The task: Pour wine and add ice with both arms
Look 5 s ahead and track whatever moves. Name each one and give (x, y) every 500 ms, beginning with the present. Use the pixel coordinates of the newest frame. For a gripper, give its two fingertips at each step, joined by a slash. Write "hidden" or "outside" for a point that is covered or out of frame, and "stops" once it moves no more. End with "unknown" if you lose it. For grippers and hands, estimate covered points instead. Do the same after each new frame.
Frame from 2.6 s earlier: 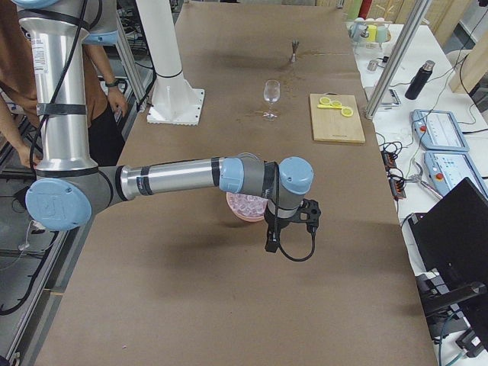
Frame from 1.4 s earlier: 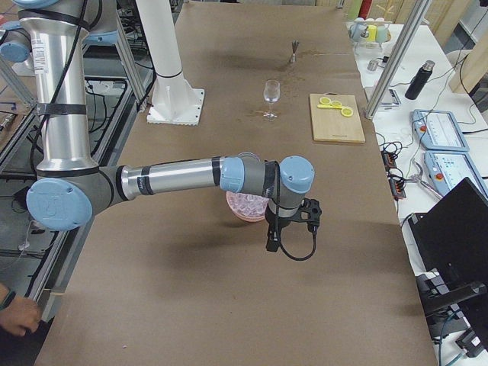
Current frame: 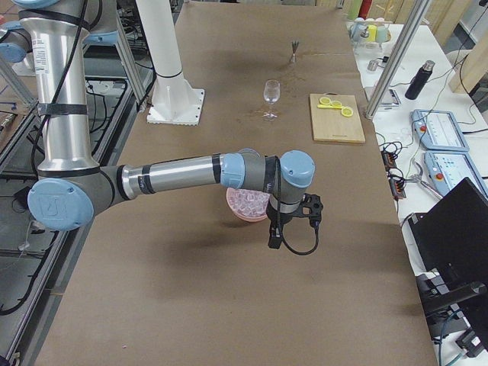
robot's left gripper: outside/(283, 2) (281, 16)/(284, 22) (279, 30)/(283, 38) (281, 39)/(285, 47) (286, 47)/(290, 56) (286, 48)/(290, 57) (287, 48)/(292, 58) (294, 47)/(299, 57) (295, 47)/(301, 56) (296, 49)/(300, 57) (299, 51)/(300, 53)

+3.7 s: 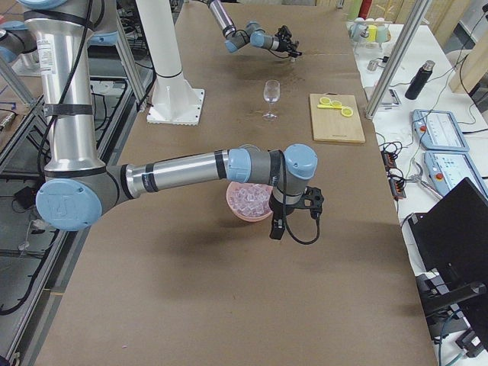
steel jigger: (294, 51) (294, 48) (294, 45) (294, 42) (294, 40) (292, 40) (279, 55) (272, 60) (265, 64) (258, 68) (259, 68)
robot's left gripper: (295, 46)/(301, 56) (295, 48)/(301, 57) (297, 51)/(300, 56) (299, 46)/(300, 48) (300, 35)/(301, 37) (298, 45)/(298, 47) (285, 61)/(285, 63) (278, 68)/(277, 70) (268, 74)/(267, 76) (263, 76)/(262, 78) (262, 77)/(261, 79)

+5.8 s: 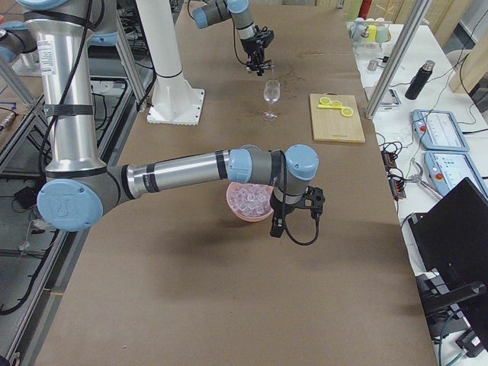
steel jigger: (260, 67) (263, 63) (263, 61) (263, 60) (264, 60) (266, 58) (274, 46) (282, 34) (287, 25) (289, 18) (288, 25)
robot's left gripper: (262, 75)/(260, 77) (264, 70)/(262, 73) (264, 67)/(262, 70) (263, 64)/(260, 67) (265, 63)/(263, 66) (267, 62)/(264, 65) (271, 56)/(269, 58) (284, 44)/(283, 47) (293, 21)/(292, 24) (295, 18)/(296, 20) (292, 33)/(293, 34)

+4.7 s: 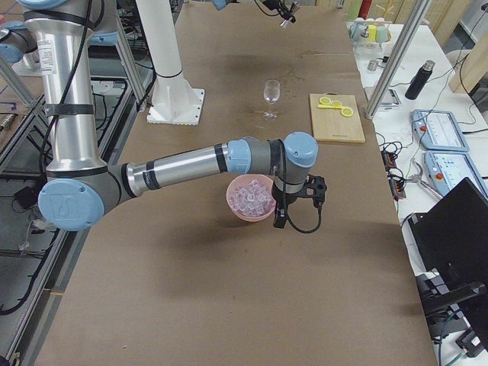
steel jigger: (290, 15) (287, 30) (284, 46) (283, 52) (283, 55) (283, 59) (282, 62) stops
robot's left gripper: (294, 23)/(295, 25) (291, 37)/(292, 39) (288, 49)/(290, 51) (289, 54)/(290, 56) (290, 58)/(291, 60) (288, 61)/(289, 63) (287, 62)/(289, 64) (285, 61)/(289, 66) (282, 56)/(287, 64) (276, 44)/(280, 52) (280, 35)/(281, 46)
robot's right gripper: (279, 201)/(277, 225) (279, 201)/(277, 225) (279, 200)/(277, 225) (279, 200)/(277, 224) (280, 200)/(277, 224) (279, 200)/(277, 224) (280, 200)/(277, 224) (279, 200)/(277, 225) (279, 200)/(277, 225) (280, 198)/(278, 223) (280, 185)/(279, 208)

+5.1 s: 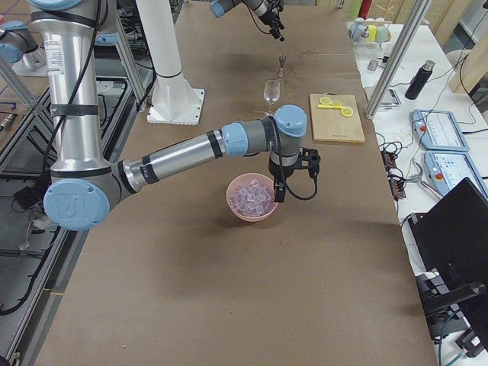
clear ice cube: (252, 200) (252, 200) (252, 200) (252, 200) (252, 200) (252, 200) (257, 191) (266, 172) (268, 141) (270, 110) (272, 82)
robot's left gripper: (283, 32)/(283, 43) (296, 15)/(294, 24) (304, 7)/(301, 15) (304, 6)/(301, 15) (304, 6)/(301, 15) (305, 6)/(301, 15) (305, 6)/(302, 14) (307, 4)/(304, 12) outside/(309, 8) stops
robot's right gripper: (278, 180)/(278, 203) (266, 174)/(269, 194) (254, 180)/(257, 199) (250, 185)/(254, 202) (250, 192)/(253, 203) (249, 195)/(252, 204) (253, 192)/(254, 196) (269, 160)/(271, 165) (285, 111)/(286, 116) (279, 85)/(279, 90) (275, 79)/(275, 84)

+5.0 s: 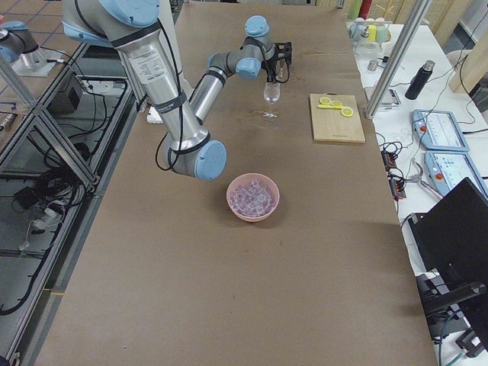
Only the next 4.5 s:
clear ice cube: (272, 82) (272, 84) (273, 86) (273, 89) (272, 92) (272, 96) stops
robot's left gripper: outside/(308, 6) outside/(309, 6) outside/(309, 6) outside/(309, 2) outside outside outside outside stops
robot's right gripper: (275, 79)/(275, 84) (273, 78)/(273, 83) (271, 72)/(272, 85) (276, 76)/(276, 94) (281, 123)/(285, 140) (281, 184)/(288, 206) (283, 213)/(288, 238) (279, 229)/(284, 255) (280, 239)/(284, 266) (281, 240)/(285, 267)

